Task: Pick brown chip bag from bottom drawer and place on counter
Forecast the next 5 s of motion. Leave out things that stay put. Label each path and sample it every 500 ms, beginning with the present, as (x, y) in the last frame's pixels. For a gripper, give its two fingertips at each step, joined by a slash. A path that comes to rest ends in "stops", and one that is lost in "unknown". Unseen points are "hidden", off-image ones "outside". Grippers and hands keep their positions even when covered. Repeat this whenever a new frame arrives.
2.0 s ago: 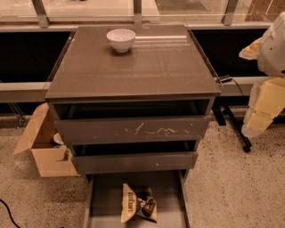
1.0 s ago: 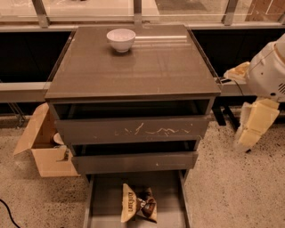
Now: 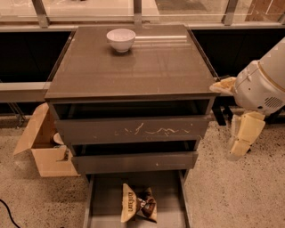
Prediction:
robot gripper: (210, 88)/(232, 159) (198, 102)/(222, 172) (187, 119)/(211, 185) (186, 121)/(210, 187) (182, 129)/(204, 191) (177, 137)/(192, 197) (171, 145)/(180, 203) (169, 147)/(179, 203) (164, 151)/(175, 204) (160, 156)/(171, 205) (157, 160)/(168, 207)

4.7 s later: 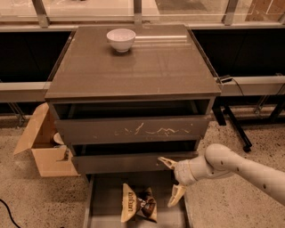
brown chip bag: (138, 204) (138, 204) (138, 204) (138, 204) (138, 204) (138, 204) (138, 204) (138, 204) (137, 203) (135, 201) (134, 199)
robot gripper: (159, 158)/(170, 206) (157, 161)/(167, 208) (155, 167)/(164, 212) (153, 173)/(161, 216) (151, 177)/(159, 219) (149, 180)/(157, 221) (147, 181)/(153, 220) (145, 180)/(150, 220) (142, 183)/(146, 215) (139, 188)/(141, 207) (136, 193)/(135, 200)

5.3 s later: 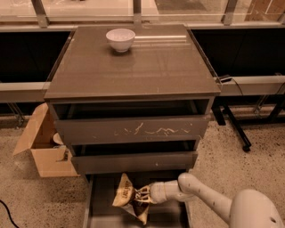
brown chip bag: (133, 199) (134, 197) (134, 197) (129, 195) (126, 193) (125, 192) (121, 190) (119, 184) (119, 183) (119, 173) (117, 156)
robot gripper: (135, 193)/(134, 199) (138, 192)/(138, 199) (139, 192)/(139, 199) (134, 191)/(135, 199) (130, 187)/(133, 197) (129, 187)/(131, 196) (124, 184)/(127, 193) (121, 177)/(125, 187) (121, 175)/(125, 185) (120, 165)/(125, 174) (118, 149)/(124, 159)

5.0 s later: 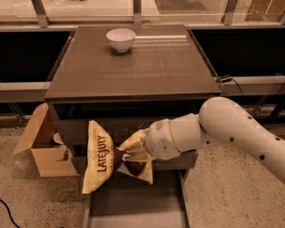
brown chip bag: (117, 156) (117, 155) (120, 131) (127, 97) (138, 60) (137, 53) (145, 42) (159, 36) (171, 33) (171, 37) (173, 53)
robot gripper: (118, 149)/(124, 159) (118, 147)/(124, 157) (122, 122)/(128, 133) (131, 87)/(136, 100) (146, 48)/(148, 64) (146, 41)/(148, 57) (155, 30)/(152, 44) (167, 22)/(164, 35) (179, 17)/(175, 30) (178, 18)/(175, 34) (168, 7)/(175, 47)

